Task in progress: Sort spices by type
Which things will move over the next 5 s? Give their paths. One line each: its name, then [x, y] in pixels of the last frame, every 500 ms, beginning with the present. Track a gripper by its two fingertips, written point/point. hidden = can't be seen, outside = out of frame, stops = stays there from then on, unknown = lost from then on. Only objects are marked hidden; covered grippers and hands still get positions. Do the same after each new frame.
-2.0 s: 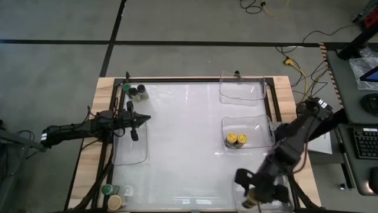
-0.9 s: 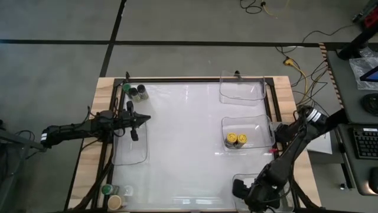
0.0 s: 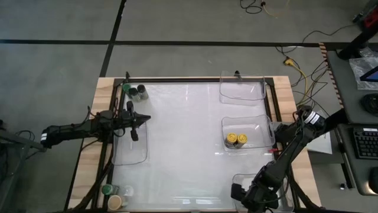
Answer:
robot's right gripper: [255, 207]/[243, 204] [257, 207]/[242, 203] [259, 205]/[244, 199] [255, 198]/[243, 193] [252, 196]/[242, 193] [251, 198]/[241, 195] [253, 195]/[243, 191] [253, 187]/[244, 182] [239, 184]/[233, 179] [202, 185]/[197, 178] [178, 159]/[175, 150]

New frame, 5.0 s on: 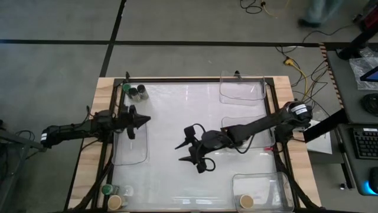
robot's left gripper: [150, 118]/[150, 118] [138, 110]/[138, 110] [125, 123]/[125, 123] [127, 126]/[127, 126] [136, 142]/[131, 146] [139, 168]/[132, 174] [143, 168]/[140, 175] [133, 176]/[133, 184] [127, 191]/[128, 203] [120, 204]/outside [119, 200]/[118, 212]
robot's right gripper: [178, 159]/[175, 150] [186, 160]/[183, 151] [184, 168]/[182, 159] [182, 162]/[181, 155] [183, 167]/[181, 161] [182, 165]/[181, 161] [180, 162]/[179, 156] stops

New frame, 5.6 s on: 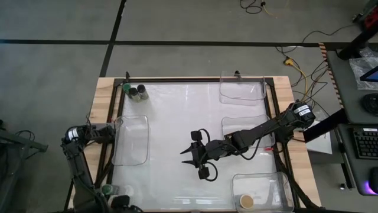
robot's left gripper: outside outside [119, 197]/outside [116, 194]/[118, 211] [114, 194]/[115, 211] [116, 197]/outside [117, 199]/[115, 212] [136, 192]/[137, 204] [160, 168]/[161, 179] [171, 159]/[172, 170] [173, 160]/[173, 172]
robot's right gripper: [182, 161]/[181, 154] [182, 161]/[181, 154] [183, 161]/[182, 155] [185, 163]/[184, 155] [186, 164]/[184, 155] [186, 164]/[184, 155] [186, 164]/[184, 155] [185, 164]/[184, 155] [190, 164]/[188, 155] [206, 162]/[205, 154] [202, 163]/[201, 155]

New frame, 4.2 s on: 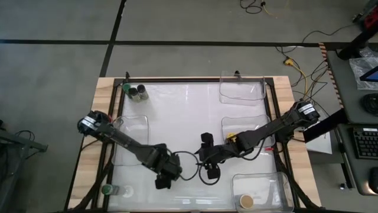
robot's left gripper: [165, 163]/[166, 174] [172, 159]/[172, 171] [173, 159]/[174, 171] [173, 159]/[173, 172] [160, 154]/[161, 168] [157, 149]/[159, 162] [158, 146]/[160, 159] stops
robot's right gripper: [196, 163]/[194, 154] [205, 163]/[204, 154] [202, 164]/[201, 155] [200, 166]/[198, 158] [184, 173]/[180, 159] [176, 172]/[169, 159] [178, 171]/[169, 159] [180, 172]/[170, 162] [178, 173]/[169, 165] [180, 175]/[169, 167] [183, 173]/[171, 166]

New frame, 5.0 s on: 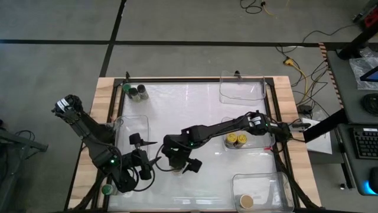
spice jar with wooden lid: [176, 166] [179, 165] hidden [240, 184] [259, 186] [264, 197] [260, 199] stops
robot's left gripper: [158, 143]/[161, 156] [157, 142]/[161, 155] [158, 144]/[161, 157] [157, 144]/[161, 157] [162, 148]/[166, 161] [169, 153]/[174, 166] [172, 151]/[177, 166] [173, 155]/[177, 169] stops
robot's right gripper: [183, 173]/[171, 166] [181, 172]/[172, 166] [200, 183]/[192, 174] [229, 188]/[227, 174] [260, 191]/[261, 178] [265, 204]/[264, 191] [262, 207]/[259, 193] [261, 207]/[258, 194] [261, 209]/[258, 196] [261, 210]/[258, 196] outside/[257, 197]

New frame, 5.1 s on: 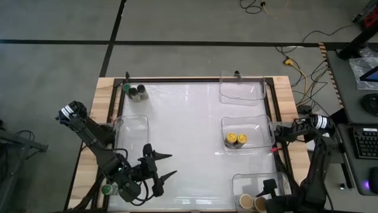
spice bottle with black cap: [143, 92] [143, 92] [143, 92] [143, 92] hidden hidden [143, 92] [143, 92] [143, 92] [152, 92] [174, 104]
robot's left gripper: [173, 156]/[177, 171] [175, 160]/[178, 174] [176, 159]/[180, 172] [178, 126]/[183, 137] [155, 91]/[161, 100] [143, 85]/[142, 94] [141, 83]/[139, 93] [142, 82]/[140, 90] [143, 84]/[140, 92] [144, 87]/[143, 93] [169, 94]/[169, 101]
robot's right gripper: outside/[257, 198] [255, 207]/[252, 190] [245, 202]/[242, 185] [226, 198]/[223, 182] [217, 186]/[215, 171] [207, 148]/[208, 132] [208, 141]/[208, 126] [207, 142]/[209, 128] [208, 142]/[210, 128] stops

